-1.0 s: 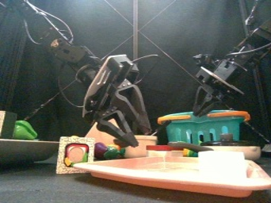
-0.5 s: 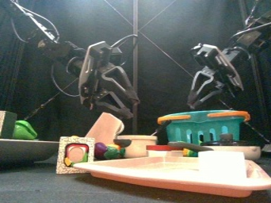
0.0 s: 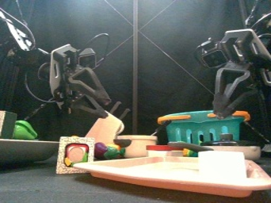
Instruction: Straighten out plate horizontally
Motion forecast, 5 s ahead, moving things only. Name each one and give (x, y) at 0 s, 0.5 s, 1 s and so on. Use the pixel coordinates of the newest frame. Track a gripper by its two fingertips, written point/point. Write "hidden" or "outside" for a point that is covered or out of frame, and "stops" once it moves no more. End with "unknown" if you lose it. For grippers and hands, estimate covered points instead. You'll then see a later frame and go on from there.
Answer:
pink rectangular plate: (178, 173) (178, 173) (178, 173) (181, 173) (189, 172) (199, 171) (219, 172) (216, 170) (217, 171) (226, 170) (222, 171)
white rectangular block: (222, 165) (222, 165) (222, 165) (224, 165) (231, 165) (239, 164) (258, 164) (246, 163) (243, 163) (250, 163) (249, 164)
square toy sandwich block: (75, 155) (75, 155) (75, 155) (75, 155) (72, 155) (69, 155) stops
left gripper: (109, 103)/(105, 116) (91, 89)/(91, 104) (85, 87)/(85, 101) (84, 86)/(83, 101) (84, 87)/(83, 102) (83, 88)/(82, 103) (83, 89)/(82, 104) stops
right gripper: (216, 115)/(222, 118) (223, 145)/(231, 147) (227, 155)/(238, 157) (234, 161)/(243, 162) (250, 161)/(256, 162) (268, 160)/(269, 161) outside outside outside outside outside

